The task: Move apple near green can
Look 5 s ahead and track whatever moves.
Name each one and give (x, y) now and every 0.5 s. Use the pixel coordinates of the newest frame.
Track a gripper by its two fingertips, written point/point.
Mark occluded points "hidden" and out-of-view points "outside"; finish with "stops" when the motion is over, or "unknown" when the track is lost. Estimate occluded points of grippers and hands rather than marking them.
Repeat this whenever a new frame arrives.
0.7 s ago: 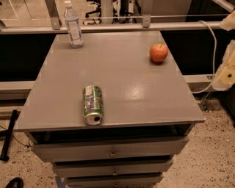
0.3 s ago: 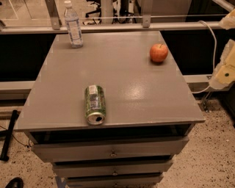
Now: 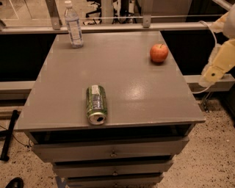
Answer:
red apple: (159, 53) (159, 53) (159, 53) (159, 53) (159, 53) (159, 53) (159, 53) (158, 52) (155, 62) (147, 79) (134, 93)
robot gripper: (201, 84)/(211, 27) (186, 74)/(199, 25) (174, 65)/(190, 24) (165, 61)/(183, 27) (159, 62)/(178, 34) (155, 61)/(171, 42) (152, 58)/(160, 47) (153, 57)/(160, 45) (151, 69)/(156, 53) (144, 88)/(146, 68) (132, 103)/(132, 80)

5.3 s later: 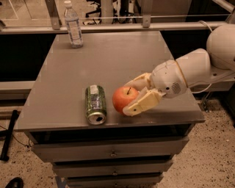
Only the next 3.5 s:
red apple: (126, 101) (120, 99) (120, 97) stops
robot gripper: (125, 112)/(124, 87) (119, 111)/(117, 86) (118, 108)/(116, 85) (117, 108)/(115, 85) (117, 108)/(116, 85) (122, 105)/(121, 80) (137, 100)/(135, 68) (151, 96)/(148, 56)

